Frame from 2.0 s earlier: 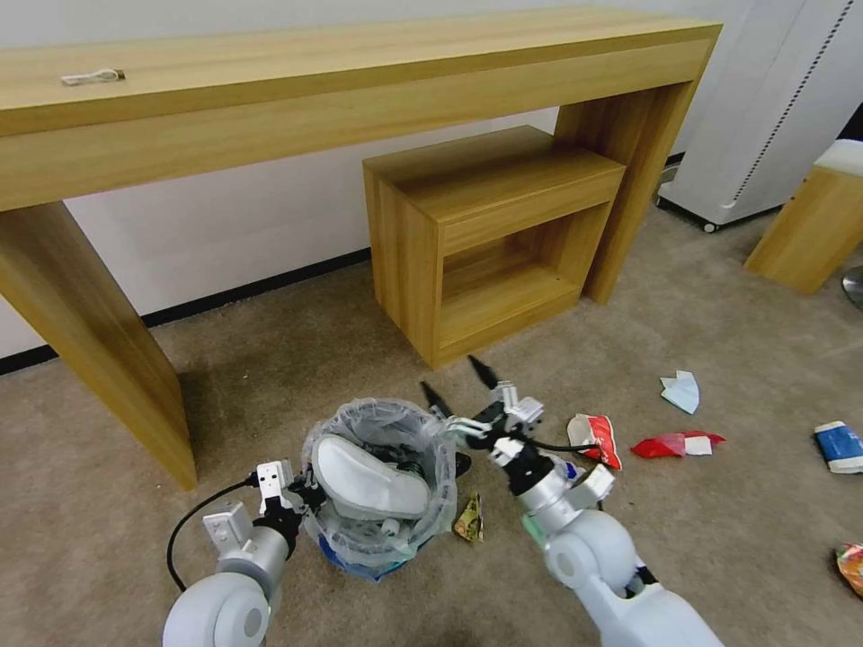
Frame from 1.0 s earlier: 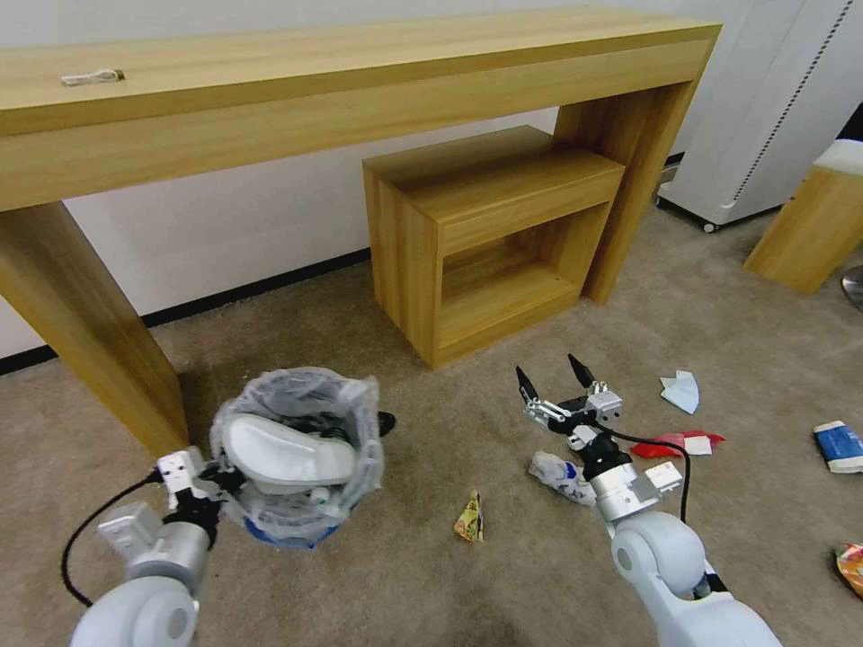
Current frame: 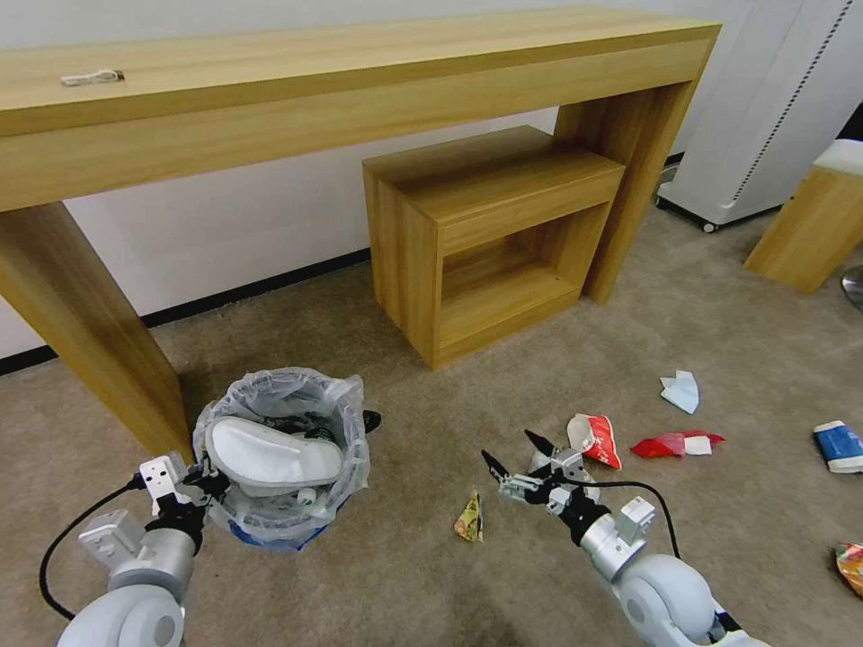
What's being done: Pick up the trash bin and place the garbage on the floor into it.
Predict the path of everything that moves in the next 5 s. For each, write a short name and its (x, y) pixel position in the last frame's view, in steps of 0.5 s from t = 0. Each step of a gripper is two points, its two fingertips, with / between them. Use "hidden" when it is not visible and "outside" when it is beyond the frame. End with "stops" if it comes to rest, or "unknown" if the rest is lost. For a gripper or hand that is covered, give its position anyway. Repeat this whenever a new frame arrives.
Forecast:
robot's right gripper: (525, 436)/(483, 457) (518, 470)/(476, 492) (519, 503)/(477, 526) (517, 521)/(475, 541) (513, 523)/(475, 539) (510, 518)/(472, 531) (500, 526)/(462, 536) (493, 525)/(458, 533) (492, 517)/(458, 523) (486, 517)/(452, 523) (477, 522)/(444, 529)

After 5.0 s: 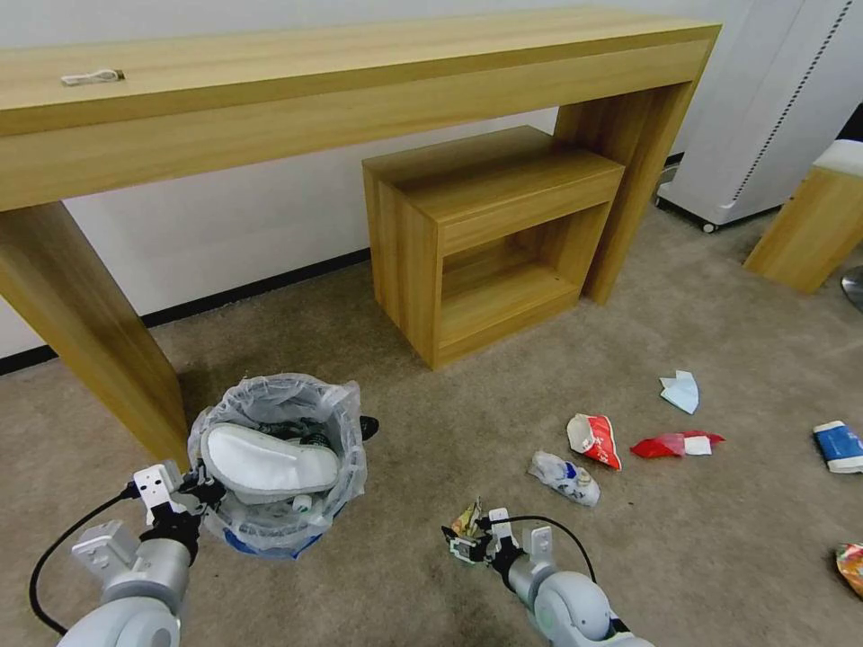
blue trash bin with plastic liner: (278, 464) (279, 465) (280, 466) (280, 466) (281, 466) (282, 464) (286, 467) (294, 471) (307, 477) (322, 485) (336, 495)
yellow snack wrapper: (467, 524) (468, 524) (471, 523) (471, 524) (470, 524) (470, 523) (471, 519) (469, 495) (459, 458) (447, 419) (426, 403)
robot's left gripper: (218, 448)/(219, 448) (218, 450)/(218, 450) (221, 451)/(221, 450) (221, 451)/(221, 450) (220, 451)/(220, 451) (222, 448)/(223, 448) (225, 451)/(226, 451) (237, 454)/(238, 454) (245, 456)/(245, 455) (264, 461)/(265, 461) (280, 468)/(280, 468)
robot's right gripper: (477, 522)/(444, 529) (481, 520)/(448, 526) (496, 516)/(463, 521) (491, 522)/(462, 526) (481, 522)/(468, 523) (479, 521)/(476, 521) (478, 522)/(478, 522) (481, 501)/(480, 501) (470, 464)/(470, 464) (456, 420)/(455, 420) (432, 406)/(431, 406)

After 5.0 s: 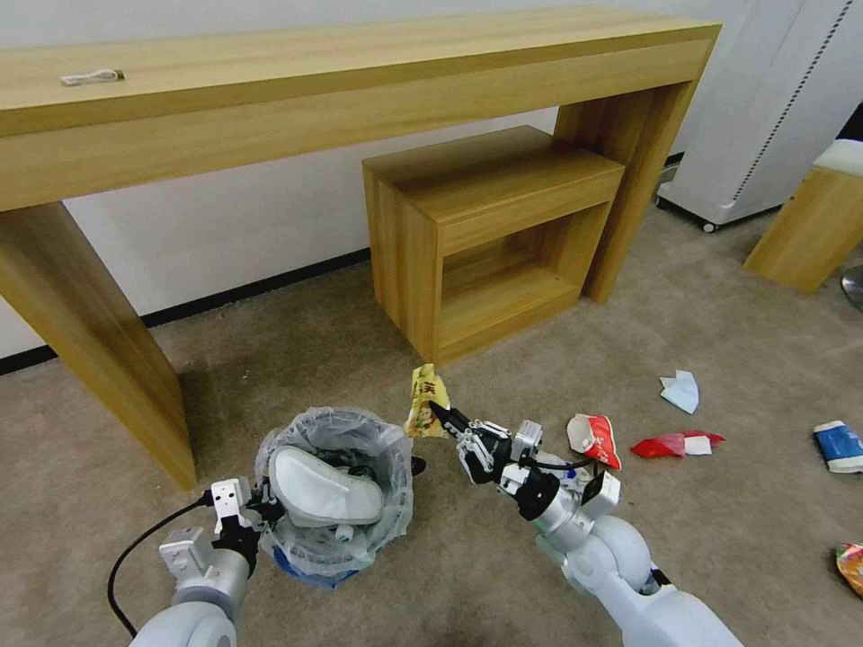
blue trash bin with plastic liner: (336, 495) (347, 503) (351, 503) (352, 501) (356, 503) (358, 504) (357, 503) (352, 501) (345, 496) (338, 489) (337, 485)
yellow snack wrapper: (426, 403) (392, 417) (363, 456) (349, 491) (347, 495) (372, 511) (386, 520) (384, 518) (378, 511) (374, 504) (371, 500)
robot's left gripper: (280, 468)/(280, 468) (293, 474)/(293, 474) (298, 473)/(298, 473) (298, 472)/(299, 472) (302, 473)/(302, 473) (306, 474)/(307, 474) (306, 472)/(306, 472) (299, 473)/(299, 473) (293, 470)/(294, 469) (285, 463)/(286, 462) (284, 459)/(284, 459)
robot's right gripper: (432, 406)/(431, 406) (400, 418)/(400, 418) (371, 454)/(371, 454) (357, 487)/(357, 487) (353, 492)/(353, 492) (356, 474)/(350, 492) (373, 455)/(354, 502) (409, 402)/(374, 441) (464, 354)/(421, 373) (567, 342)/(519, 346) (616, 368)/(565, 370)

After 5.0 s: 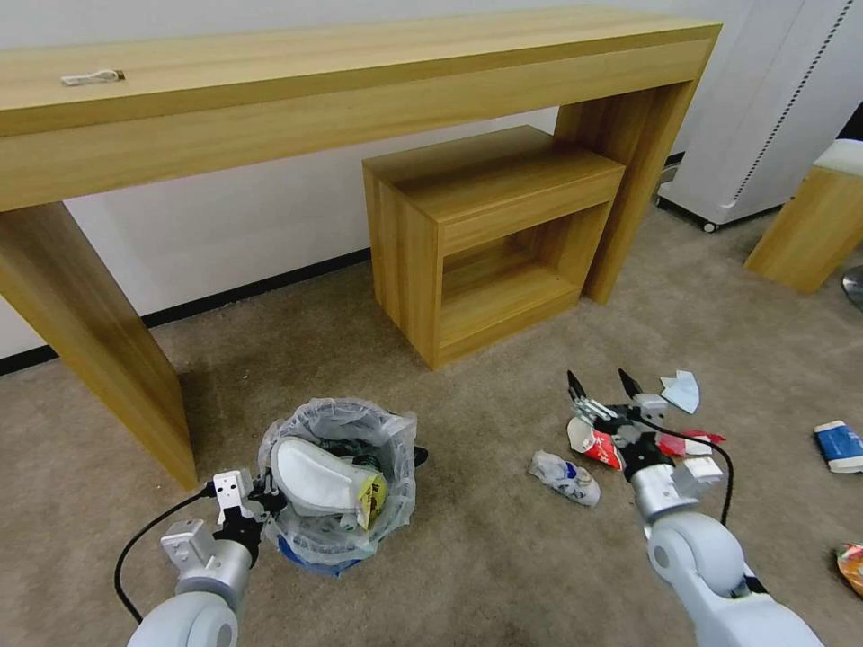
crumpled white and blue plastic wrapper: (564, 479) (564, 479) (559, 476) (554, 474) (544, 470) (539, 468) (535, 467) (527, 464) (521, 463) (522, 481) (529, 516)
robot's right gripper: (616, 368)/(565, 370) (638, 396)/(586, 394) (635, 403)/(583, 401) (632, 406)/(580, 404) (630, 407)/(578, 406) (629, 410)/(577, 408) stops

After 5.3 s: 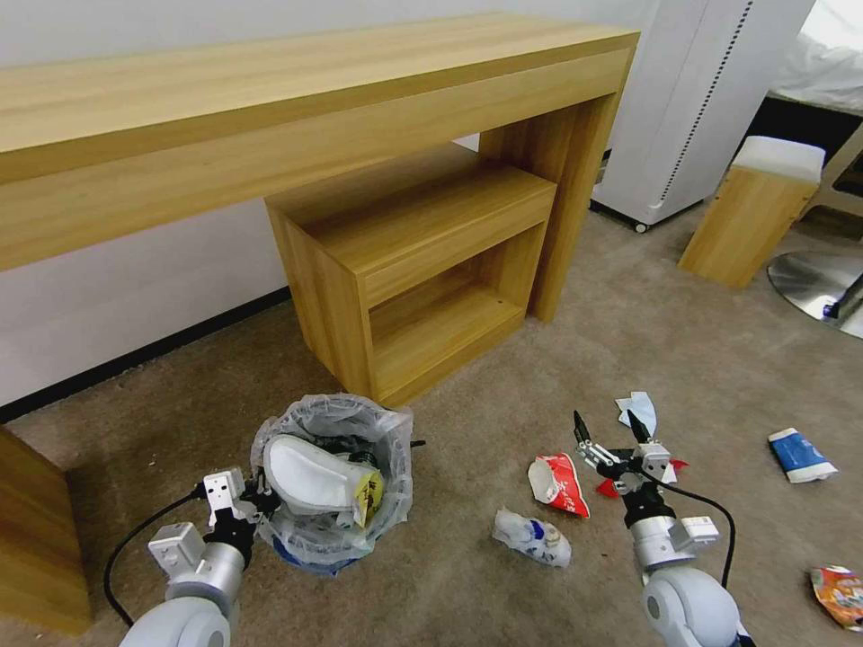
blue trash bin with plastic liner: (333, 483) (329, 504) (324, 509) (322, 501) stops
yellow snack wrapper: (368, 497) (368, 513) (365, 515) (364, 508) (366, 508) (368, 508) (364, 503) stops
robot's left gripper: (276, 457)/(277, 457) (272, 476)/(273, 476) (266, 477)/(267, 477) (261, 478)/(262, 477) (262, 466)/(263, 466) (262, 467)/(263, 467) (257, 461)/(258, 460) (255, 459)/(256, 458) (258, 460)/(258, 460) stops
robot's right gripper: (629, 413)/(576, 414) (630, 416)/(577, 420) (632, 416)/(579, 422) (634, 419)/(580, 427) (631, 423)/(577, 432) (619, 436)/(567, 453) (611, 441)/(561, 460) (590, 469)/(551, 501) (581, 489)/(551, 534) (574, 498)/(550, 547) (565, 501)/(542, 550)

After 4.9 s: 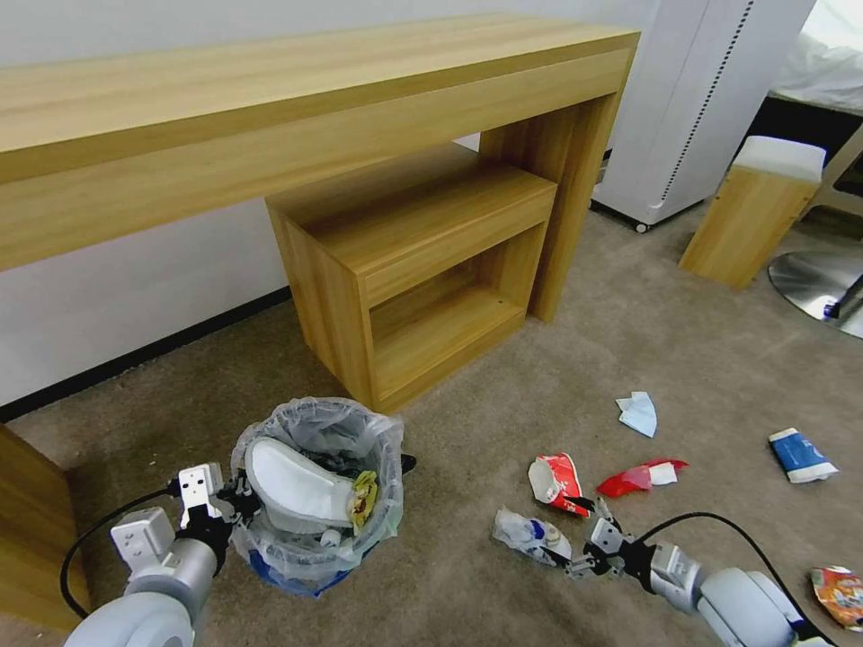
crumpled white and blue plastic wrapper: (533, 538) (533, 538) (533, 538) (533, 538) (533, 538) (532, 537) (530, 532) (533, 528) (533, 519) (521, 481) (500, 437)
robot's right gripper: (567, 500)/(544, 549) (558, 507)/(534, 555) (563, 523)/(540, 568) (565, 523)/(543, 564) (563, 525)/(543, 559) (560, 525)/(541, 558) (553, 526)/(536, 554) (548, 534)/(544, 540) (549, 534)/(548, 534) (534, 490)/(534, 490) (505, 450)/(505, 450)

